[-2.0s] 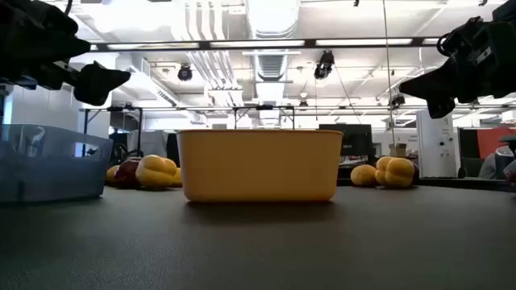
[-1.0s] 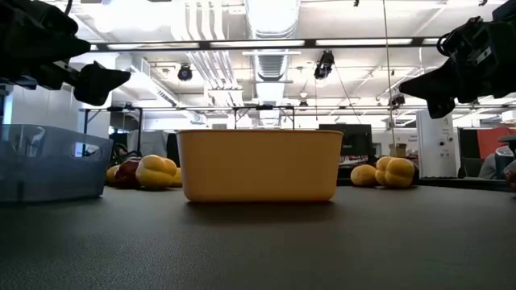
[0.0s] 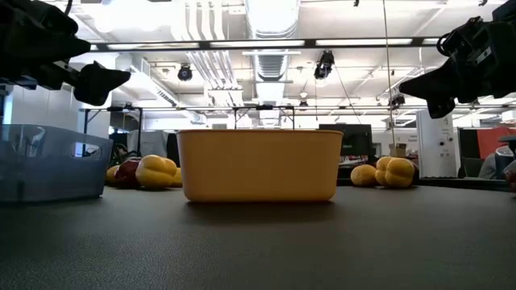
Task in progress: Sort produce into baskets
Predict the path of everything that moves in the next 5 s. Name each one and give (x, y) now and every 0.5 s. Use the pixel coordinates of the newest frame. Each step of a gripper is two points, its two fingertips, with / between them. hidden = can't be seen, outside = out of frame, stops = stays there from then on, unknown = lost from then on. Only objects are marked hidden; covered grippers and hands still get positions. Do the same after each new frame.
left gripper: (91, 46)/(131, 75) (94, 41)/(132, 72) (127, 54)/(134, 82) (159, 87)/(140, 108) (174, 117)/(148, 131) (169, 127)/(144, 122) (157, 125)/(145, 129) (165, 147)/(143, 147) (168, 157)/(143, 156) (169, 164)/(143, 164) (169, 167)/(143, 168)

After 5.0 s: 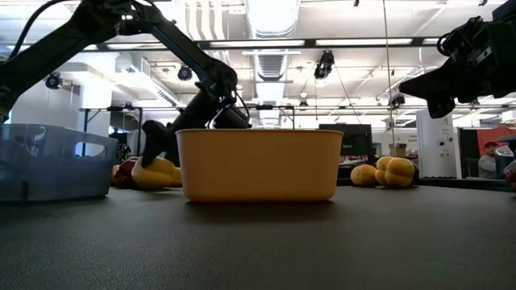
yellow bell pepper: (153, 172) (155, 172) (159, 132) (153, 97) (101, 122) (49, 148) (19, 163) (21, 162) (24, 162) stops
left gripper: (169, 167)/(143, 168) (166, 169)/(146, 172) (168, 129)/(157, 132) (161, 93)/(155, 96) (110, 118)/(98, 121) (59, 142)/(41, 145) (50, 149)/(28, 150) (106, 130)/(82, 125) (135, 138)/(111, 130) (141, 154)/(119, 148) (133, 164)/(118, 160)

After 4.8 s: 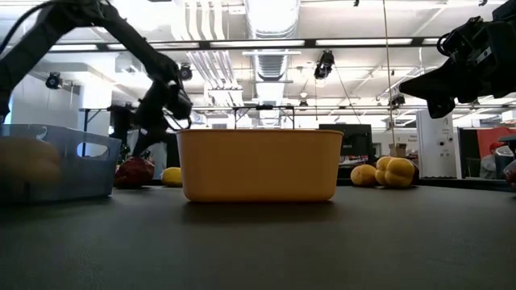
orange-yellow oval fruit: (120, 176) (120, 176) (120, 176) (121, 172) (129, 153) (101, 100) (40, 68) hidden hidden hidden hidden
left gripper: (134, 159)/(119, 154) (132, 172)/(117, 168) (129, 173)/(118, 170) (128, 170)/(120, 168) (135, 152)/(128, 149) (110, 94)/(107, 94) (49, 55)/(52, 58) outside outside outside (164, 125)/(152, 120)

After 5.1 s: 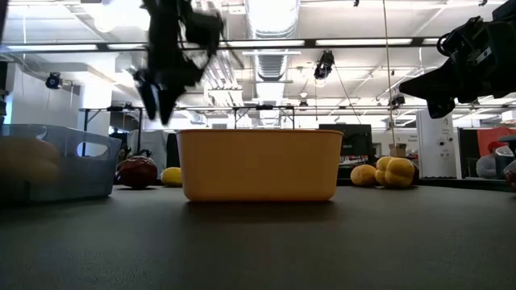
yellow lemon: (174, 177) (174, 177) (174, 177) (174, 177) (173, 177) (182, 135) (84, 59) hidden hidden hidden hidden
left gripper: (164, 125)/(152, 120) (185, 164)/(173, 159) (179, 176)/(174, 171) (177, 178)/(174, 174) (175, 178)/(173, 175) (185, 133)/(180, 130) (83, 45)/(89, 49) outside outside outside (52, 49)/(73, 38)

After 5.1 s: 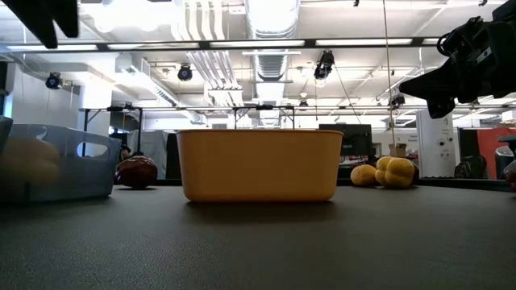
dark red cabbage: (137, 172) (137, 172) (137, 172) (137, 172) (139, 168) (141, 164) (171, 152) (218, 135) (266, 118) (279, 133) hidden
left gripper: (52, 49)/(73, 38) (152, 72)/(131, 68) (148, 115)/(129, 111) (146, 151)/(128, 145) (148, 158)/(128, 152) (151, 164)/(129, 158) (182, 160)/(158, 154) (231, 147)/(206, 143) (281, 135)/(254, 133) (297, 147)/(266, 145) (302, 152)/(266, 149)
right gripper: (399, 87)/(401, 90) (399, 87)/(401, 90) (399, 87)/(401, 90) (399, 87)/(401, 90) (399, 87)/(401, 90) (399, 87)/(401, 90) (399, 87)/(401, 90) (399, 87)/(401, 90) (399, 87)/(401, 90) (396, 68)/(397, 72) (393, 74)/(395, 78)

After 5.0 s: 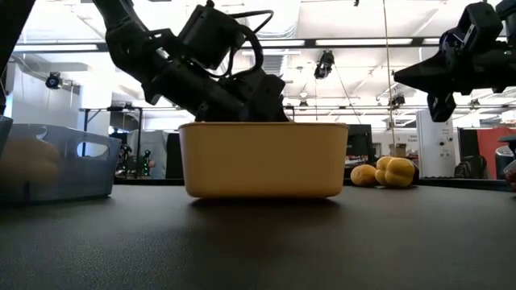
red apple: hidden hidden hidden hidden hidden hidden hidden hidden (303, 97) (299, 121) (307, 146)
left gripper: (302, 152)/(266, 149) (315, 139)/(267, 137) (319, 56)/(289, 74) (317, 14)/(299, 40) (313, 10)/(295, 33) (305, 11)/(289, 28) (278, 0)/(265, 1) (252, 0)/(241, 5) (225, 0)/(217, 10) (218, 0)/(212, 8) (219, 0)/(212, 10)
right gripper: (393, 74)/(395, 78) (393, 67)/(394, 71) (400, 71)/(402, 74) outside outside outside outside outside (298, 100)/(302, 97) (298, 124)/(298, 120) (309, 149)/(306, 144)

